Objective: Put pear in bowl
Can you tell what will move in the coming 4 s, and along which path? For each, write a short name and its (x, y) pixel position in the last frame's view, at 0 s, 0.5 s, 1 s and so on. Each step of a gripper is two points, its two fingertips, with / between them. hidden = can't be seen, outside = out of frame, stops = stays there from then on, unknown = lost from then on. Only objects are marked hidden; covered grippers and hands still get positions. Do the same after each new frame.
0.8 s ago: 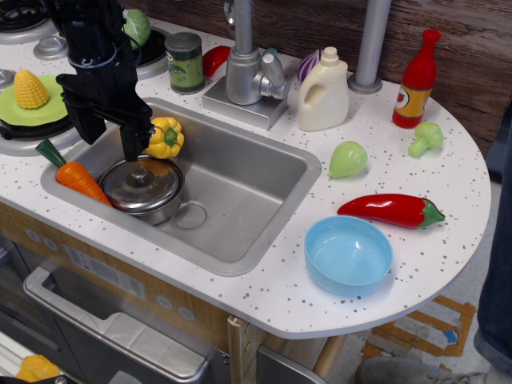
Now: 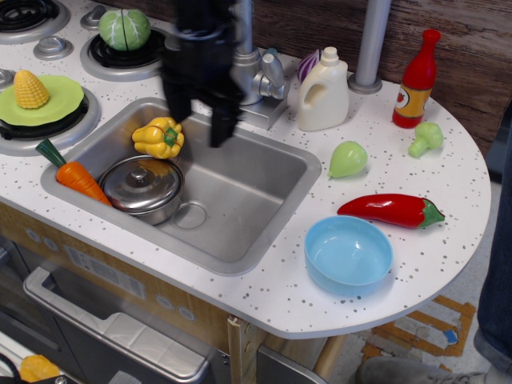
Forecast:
light green toy pear: (348, 159) (348, 159) (348, 159) (348, 159) (347, 159) (350, 149) (354, 132) (358, 175) (358, 206)
black robot gripper: (179, 121)/(216, 146) (258, 116)/(288, 147) (314, 117)/(341, 149) (320, 129)/(348, 159) (322, 148)/(349, 177) (326, 147)/(355, 174) (332, 134)/(365, 158) (329, 179)/(371, 204) (327, 211)/(374, 234)

